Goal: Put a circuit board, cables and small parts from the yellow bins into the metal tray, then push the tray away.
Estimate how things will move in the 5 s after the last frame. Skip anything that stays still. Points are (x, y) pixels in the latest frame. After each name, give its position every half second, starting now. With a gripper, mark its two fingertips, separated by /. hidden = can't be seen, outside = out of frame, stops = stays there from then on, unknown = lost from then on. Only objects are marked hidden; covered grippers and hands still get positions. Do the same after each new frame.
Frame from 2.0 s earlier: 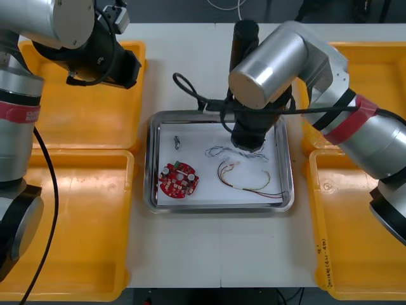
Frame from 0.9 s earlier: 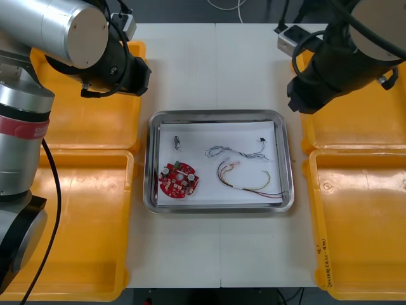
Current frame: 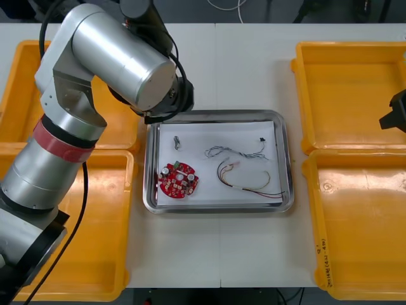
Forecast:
robot's left gripper: (174, 105)/(170, 105) (195, 125)/(191, 125) (195, 137)/(192, 138) (203, 137)/(183, 139) (205, 136)/(185, 137) (185, 126)/(164, 130) (143, 110)/(121, 113) (114, 94)/(92, 95) (81, 114)/(58, 116) (65, 146)/(41, 149) (49, 161)/(25, 164)
robot's right gripper: (382, 125)/outside (404, 133)/outside outside outside outside outside outside outside outside outside (375, 146)/(399, 146)

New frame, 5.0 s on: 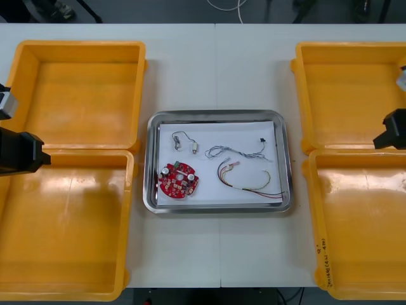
robot's left gripper: (49, 161)/(25, 164) (39, 162)/(14, 164) (36, 166)/(11, 166) stops
robot's right gripper: (375, 146)/(399, 146) (316, 135)/(336, 128) (251, 151)/(267, 138) (226, 182)/(234, 161) (220, 203)/(221, 181) (224, 218)/(223, 196) (220, 219)/(219, 198) (217, 221)/(215, 199) (217, 221)/(216, 200) (217, 220)/(216, 199) (215, 212)/(215, 206)

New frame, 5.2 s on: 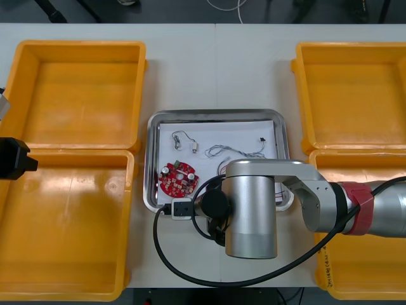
metal tray lined with white paper: (218, 161) (218, 147) (214, 131) (214, 115) (213, 100) (214, 87) (217, 78) (217, 75) (216, 71) stops
red circuit board: (178, 179) (178, 166) (176, 148) (175, 131) (175, 115) (176, 103) (181, 92) (181, 89) (181, 85) stops
grey twisted cable: (237, 151) (236, 138) (233, 123) (233, 109) (232, 95) (231, 83) (237, 75) (236, 72) (236, 68) stops
multicoloured wire harness: (248, 179) (247, 165) (243, 149) (242, 135) (240, 120) (241, 106) (245, 98) (244, 95) (244, 92) stops
small metal part: (177, 142) (177, 130) (176, 113) (177, 97) (177, 82) (177, 72) (184, 62) (183, 59) (183, 55) stops
small silver motor with thin wire: (188, 141) (188, 129) (187, 113) (188, 98) (188, 84) (187, 73) (193, 63) (193, 60) (193, 57) stops
robot's right gripper: (215, 211)/(215, 205) (215, 196)/(215, 190) (210, 177)/(210, 172) (210, 161)/(211, 156) (206, 143)/(206, 138) (208, 129)/(208, 125) (213, 118)/(214, 113) (210, 108)/(211, 104) (210, 108)/(210, 103) (209, 111)/(211, 92) (214, 117)/(219, 99)

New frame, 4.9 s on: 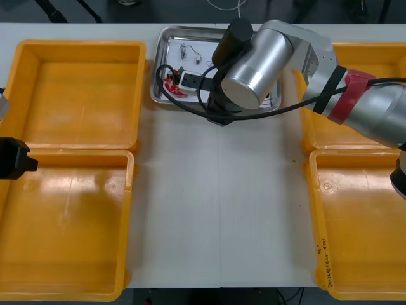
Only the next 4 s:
robot's right gripper: (212, 116)/(217, 98) (216, 130)/(226, 112) (262, 147)/(279, 133) (319, 144)/(342, 138) (362, 134)/(386, 136) (395, 130)/outside (403, 149)/outside (405, 151)/outside (405, 152)/outside

